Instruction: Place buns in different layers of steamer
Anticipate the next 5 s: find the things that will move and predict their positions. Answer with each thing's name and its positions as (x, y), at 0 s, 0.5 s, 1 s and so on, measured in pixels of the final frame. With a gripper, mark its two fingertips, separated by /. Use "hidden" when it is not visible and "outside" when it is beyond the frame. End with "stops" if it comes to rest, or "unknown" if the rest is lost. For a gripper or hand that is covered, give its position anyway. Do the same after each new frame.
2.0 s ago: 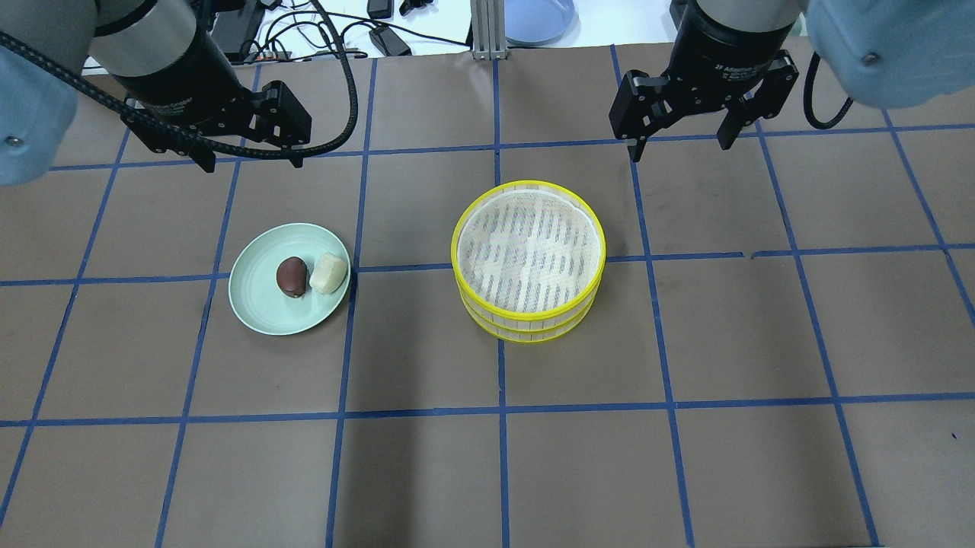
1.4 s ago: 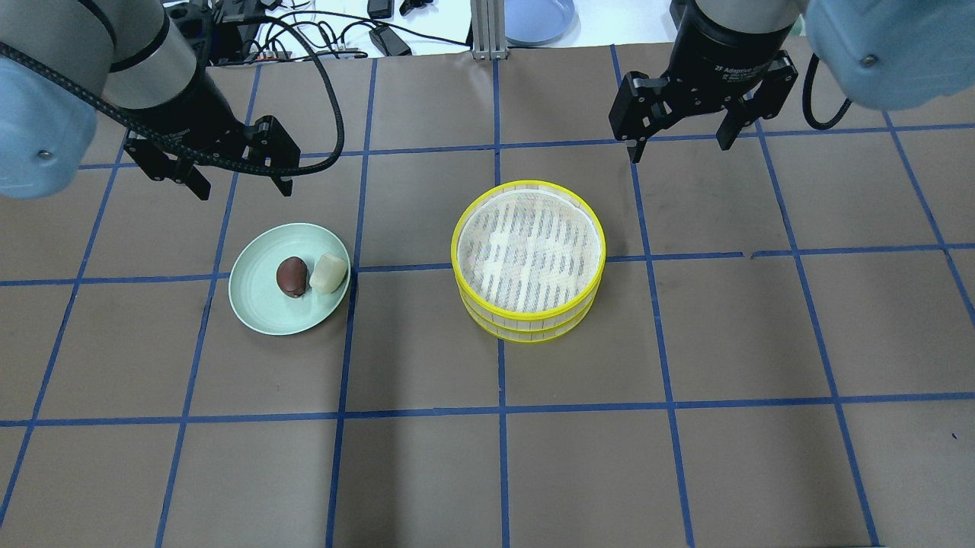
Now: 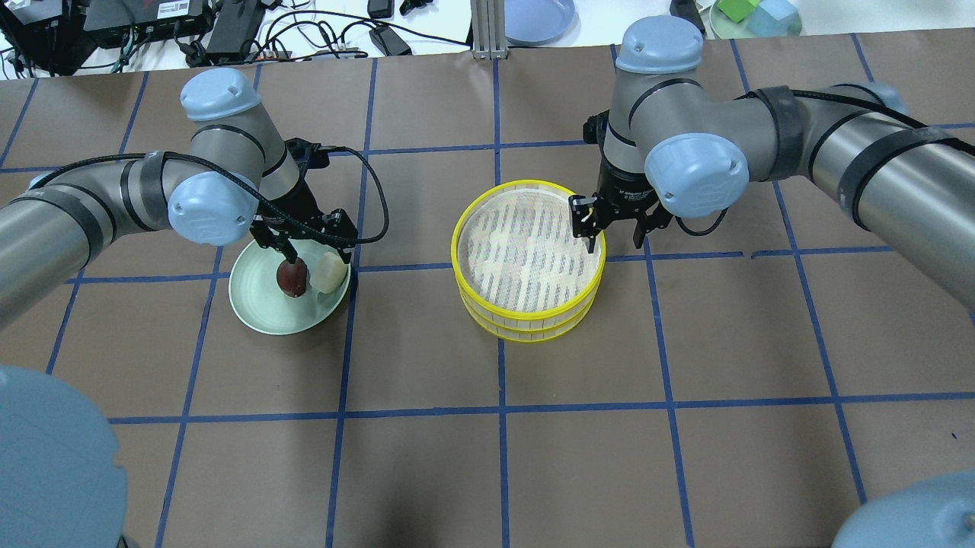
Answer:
white bun: (328, 274) (328, 274) (327, 257) (326, 238) (390, 217) (490, 229) (514, 235) (531, 240) (532, 241) hidden hidden
yellow-rimmed steamer layer: (527, 254) (539, 250) (584, 222) (634, 189) (760, 186) (802, 204) (797, 205) (788, 205) (645, 209) (560, 236) (537, 253)
robot's left gripper: (304, 258)/(353, 258) (324, 264)/(350, 263) (338, 263)/(341, 263) (331, 232)/(334, 232) (394, 201)/(397, 201) (490, 211)/(493, 210) (511, 239)/(537, 228) (470, 231)/(526, 215) (342, 217)/(398, 214) (267, 245)/(319, 243) (272, 271)/(322, 269)
robot's right gripper: (594, 242)/(642, 237) (615, 239)/(622, 238) (630, 211)/(636, 211) (715, 174)/(722, 174) (858, 165)/(866, 164) (902, 177)/(910, 175) (902, 180)/(909, 179) (888, 180)/(896, 178) (736, 178)/(743, 176) (621, 215)/(627, 214) (613, 234)/(618, 232)

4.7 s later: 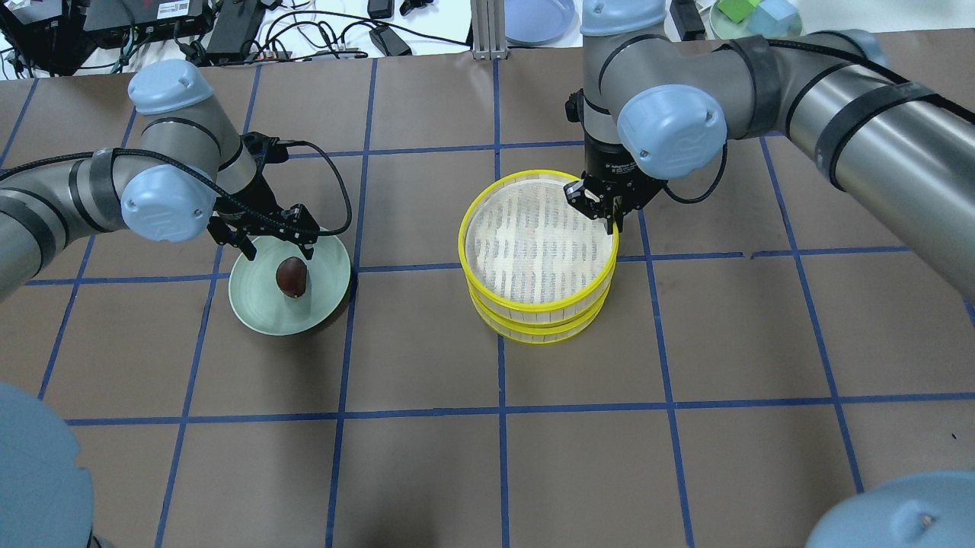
brown bun: (291, 277) (292, 277) (296, 278) (300, 250) (304, 223) (306, 209) hidden hidden (507, 256) (490, 254) (501, 256)
robot's left gripper: (266, 256)/(317, 254) (275, 274)/(323, 273) (285, 280)/(319, 280) (297, 278)/(302, 278) (292, 230)/(296, 231) (336, 206)/(340, 206) (429, 219)/(433, 219) (490, 242)/(495, 240) (516, 245)/(522, 243) (496, 243)/(547, 225) (434, 201)/(501, 195)
robot's right gripper: (615, 224)/(621, 223) (612, 234)/(618, 233) (611, 236)/(619, 234) (598, 236)/(633, 229) (598, 235)/(653, 223) (619, 220)/(679, 211) (636, 201)/(702, 193) (662, 172)/(742, 164) (672, 128)/(758, 124) (675, 140)/(761, 137) (676, 145)/(761, 142)

